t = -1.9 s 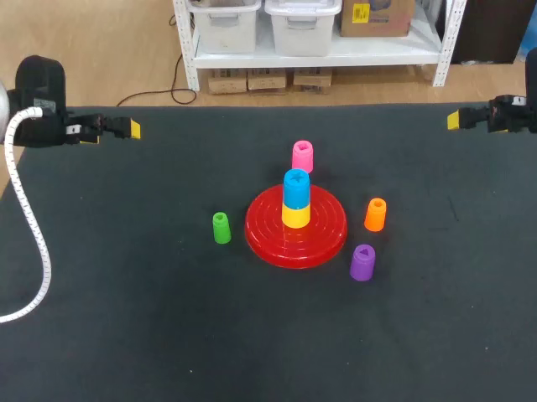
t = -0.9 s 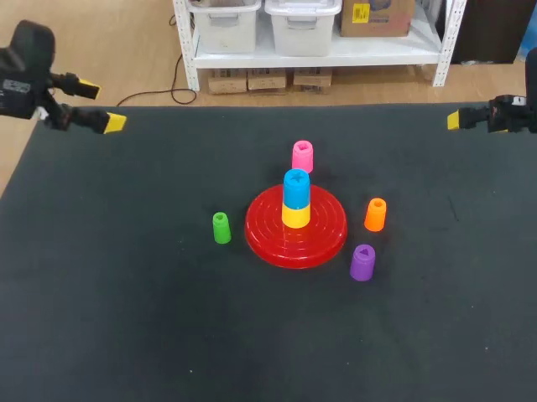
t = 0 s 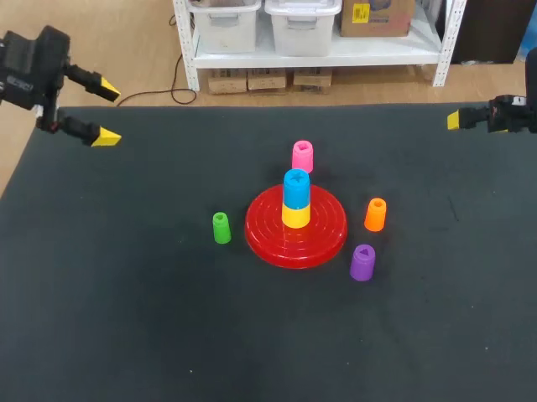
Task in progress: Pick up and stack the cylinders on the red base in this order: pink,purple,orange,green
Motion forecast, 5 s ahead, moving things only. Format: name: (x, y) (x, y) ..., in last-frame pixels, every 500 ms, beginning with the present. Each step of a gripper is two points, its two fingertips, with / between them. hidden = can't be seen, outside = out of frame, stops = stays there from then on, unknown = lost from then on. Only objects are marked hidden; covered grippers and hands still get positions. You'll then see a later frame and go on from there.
robot's left gripper: (118, 100)/(117, 139) (134, 113)/(119, 152) (133, 102)/(124, 141) (136, 101)/(127, 140) stops
robot's right gripper: (451, 124)/(489, 127) (451, 124)/(489, 127) (451, 124)/(489, 127) (451, 124)/(489, 127) (451, 122)/(488, 119) (410, 98)/(444, 73) (401, 102)/(429, 65) (368, 101)/(392, 66) (323, 117)/(346, 83) (306, 142)/(327, 110) (298, 152)/(318, 123)

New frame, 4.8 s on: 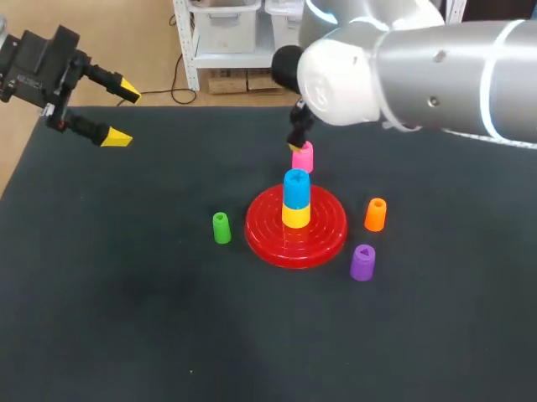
pink cylinder: (302, 157) (302, 157) (302, 157) (302, 157) (302, 157) (303, 157) (308, 145) (318, 120) (327, 94) (322, 120) (311, 152)
robot's right gripper: (298, 149)/(318, 118) (297, 157)/(317, 127) (298, 165)/(319, 136) (294, 168)/(314, 139) (294, 167)/(314, 138) (298, 163)/(313, 142) (301, 159)/(310, 147) (309, 124)/(317, 111) (325, 97)/(329, 82) (323, 133)/(325, 117) (313, 157)/(312, 138)

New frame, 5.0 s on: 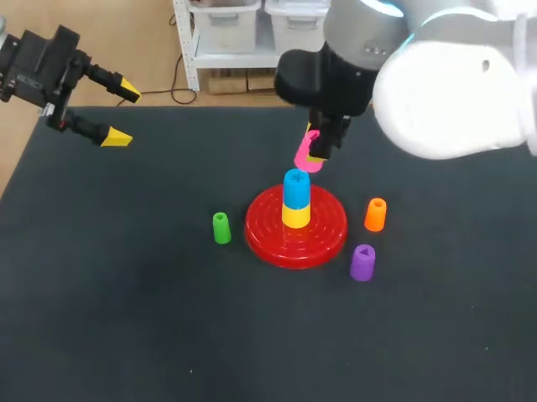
pink cylinder: (311, 152) (306, 155) (302, 159) (299, 163) (298, 165) (298, 167) stops
robot's right gripper: (313, 157)/(312, 138) (303, 168)/(301, 150) (301, 166)/(300, 148) (298, 170)/(297, 152) (299, 171)/(298, 154) (299, 173)/(297, 156) (299, 176)/(297, 158) (298, 181)/(296, 153) (308, 166)/(310, 124) (350, 176)/(353, 133) (365, 175)/(371, 130)

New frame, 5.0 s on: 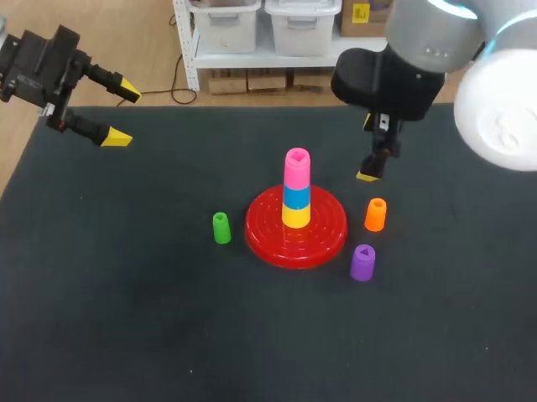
purple cylinder: (362, 263) (362, 263) (362, 263) (362, 263) (362, 263) (362, 263) (363, 262) (363, 258) (352, 223) (334, 168) (317, 136)
robot's right gripper: (365, 175)/(371, 130) (370, 196)/(370, 149) (376, 242)/(377, 196) (366, 268)/(370, 224) (364, 274)/(368, 231) (363, 279)/(368, 239) (361, 274)/(366, 242) (362, 268)/(364, 253) (362, 227)/(362, 210) (349, 145)/(347, 125) (311, 145)/(307, 126)

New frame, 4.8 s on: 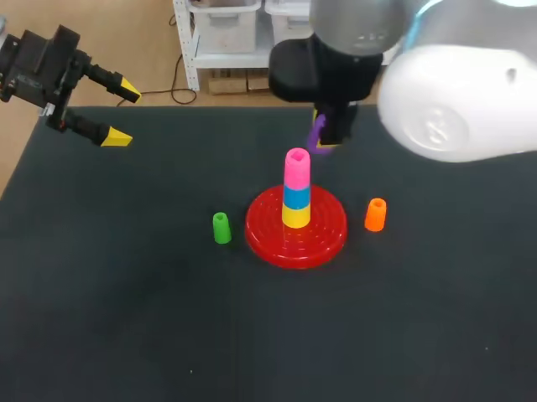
purple cylinder: (323, 135) (307, 138) (298, 141) (296, 142) (298, 144) (298, 147) (299, 148) (299, 149) (298, 151) (295, 150) (294, 147)
robot's right gripper: (324, 143)/(321, 124) (303, 148)/(300, 129) (299, 150)/(297, 132) (298, 150)/(295, 133) (299, 152)/(296, 135) (300, 155)/(296, 138) (300, 156)/(297, 139) (302, 158)/(300, 141) (299, 159)/(296, 142) (299, 159)/(295, 142) (295, 158)/(291, 141)

